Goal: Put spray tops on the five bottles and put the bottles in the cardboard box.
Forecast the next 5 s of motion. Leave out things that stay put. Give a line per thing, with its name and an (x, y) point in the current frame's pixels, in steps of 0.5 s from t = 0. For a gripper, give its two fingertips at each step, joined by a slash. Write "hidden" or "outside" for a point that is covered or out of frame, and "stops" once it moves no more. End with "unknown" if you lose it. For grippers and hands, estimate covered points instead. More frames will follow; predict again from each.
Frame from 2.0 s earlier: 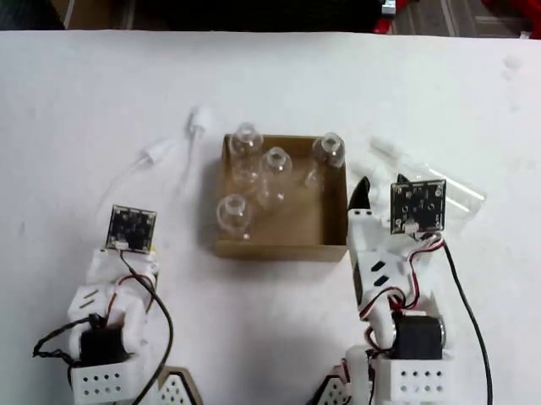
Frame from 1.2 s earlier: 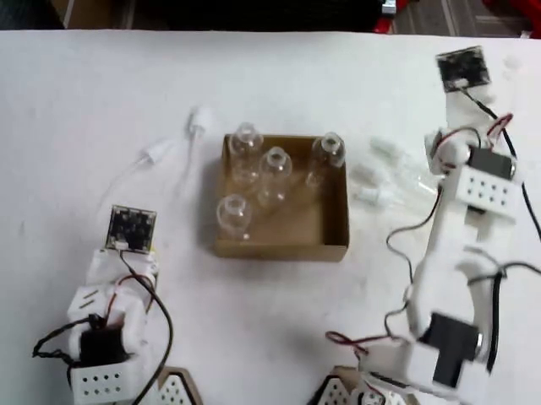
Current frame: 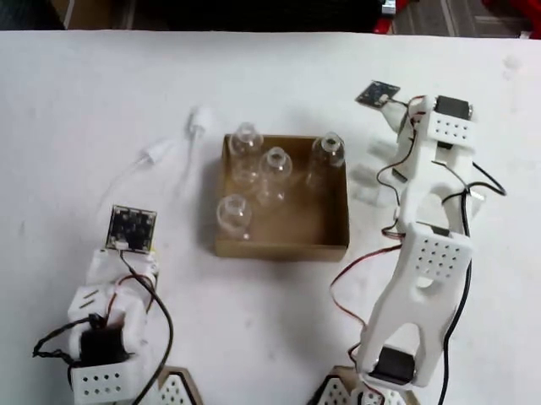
clear plastic bottle: (443, 187) (442, 190) (440, 198) (437, 209) (436, 208) (437, 206) (437, 206) (437, 206) (435, 205) (431, 202) hidden
white spray top with tube: (376, 179) (377, 179) (377, 180) (378, 181) (378, 181) (378, 181) (378, 181) (378, 181) (381, 180) (385, 177) (387, 177)
right gripper: (414, 186)/(444, 163) (418, 186)/(448, 164) (418, 187)/(448, 167) (411, 192)/(442, 172) (406, 201)/(434, 177) (404, 206)/(431, 182) (406, 207)/(428, 186) (407, 207)/(424, 189) (408, 205)/(425, 188) (409, 202)/(427, 186) (425, 177)/(445, 162)

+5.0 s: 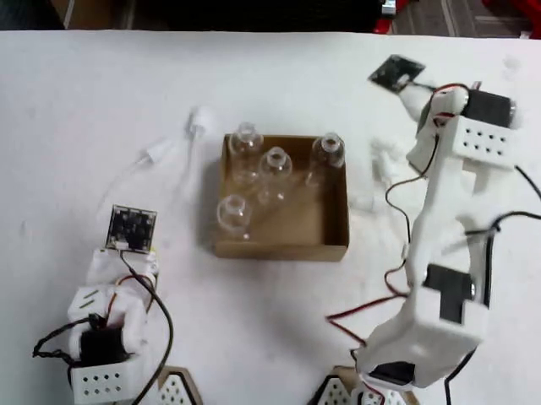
clear plastic bottle: hidden hidden hidden (335, 200) (328, 208) (328, 213) (330, 218) stops
right gripper: (425, 177)/(445, 162) (397, 152)/(418, 139) (360, 152)/(384, 142) (314, 169)/(339, 162) (310, 179)/(333, 173) (313, 188)/(336, 181) (318, 197)/(341, 190) (320, 197)/(348, 190) (330, 183)/(373, 179) (385, 202)/(419, 202) (418, 217)/(429, 221)

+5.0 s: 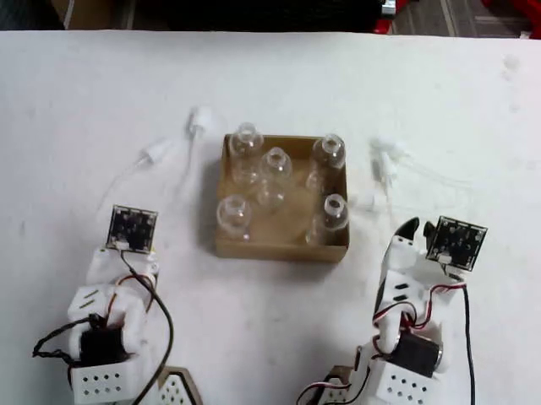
white spray top with tube: (196, 137) (196, 137) (196, 137) (196, 137) (196, 137) (196, 137) (196, 137) (194, 145) (183, 173) stops
left gripper: (127, 242)/(145, 245) (108, 207)/(123, 210) (122, 174)/(143, 185) (153, 133)/(178, 144) (176, 116)/(202, 120) (186, 115)/(213, 117) (189, 117)/(216, 119) (184, 138)/(209, 147) (171, 171)/(195, 180) (171, 159)/(197, 165) (174, 160)/(193, 164)

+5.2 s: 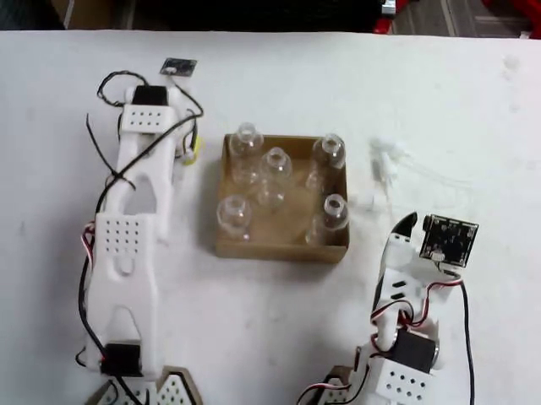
white spray top with tube: (181, 173) (180, 135) (176, 130) (157, 117) (188, 75) (231, 27) (235, 44) (240, 63) (240, 99) (242, 115) (245, 124)
left gripper: (176, 160)/(191, 164) (179, 120)/(195, 123) (175, 115)/(194, 121) (150, 97)/(174, 101) (178, 53)/(203, 55) (220, 4)/(246, 4) (226, 28)/(250, 30) (231, 43)/(253, 45) (232, 78)/(252, 82) (236, 95)/(255, 99) (240, 105)/(260, 109)

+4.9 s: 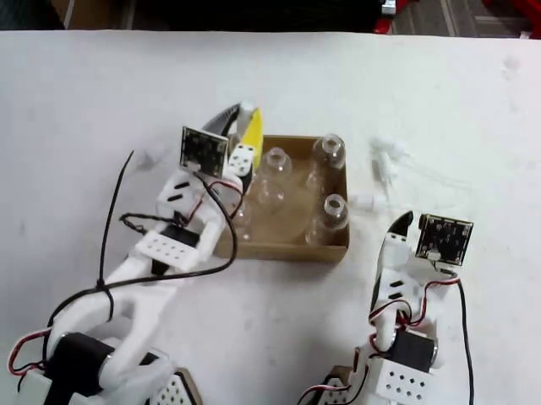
left gripper: (240, 104)/(259, 108) (242, 109)/(266, 115) (238, 102)/(260, 104) (237, 108)/(259, 111) (237, 109)/(260, 111) (238, 100)/(260, 102) (238, 105)/(259, 108) (239, 110)/(260, 114) (244, 114)/(267, 120) (234, 117)/(262, 122) (218, 116)/(250, 119)

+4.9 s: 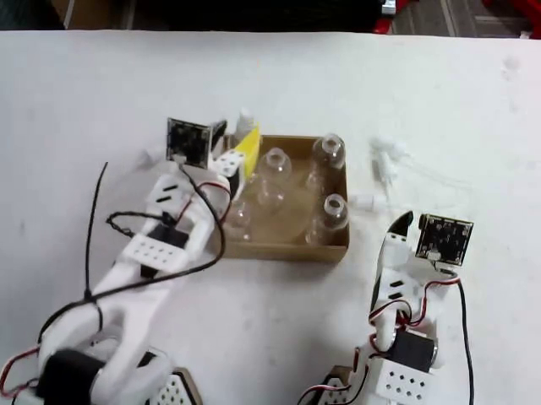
white spray top with tube: (145, 160) hidden (145, 160) (145, 160) (145, 160) (145, 160) hidden hidden hidden hidden (226, 142)
left gripper: (227, 120)/(258, 123) (184, 101)/(221, 102) (129, 113)/(164, 120) (139, 121)/(165, 140) (145, 135)/(170, 154) (150, 146)/(168, 163) (146, 151)/(161, 165) (135, 152)/(153, 164) (125, 154)/(145, 163) (152, 141)/(174, 151) (204, 119)/(227, 132)

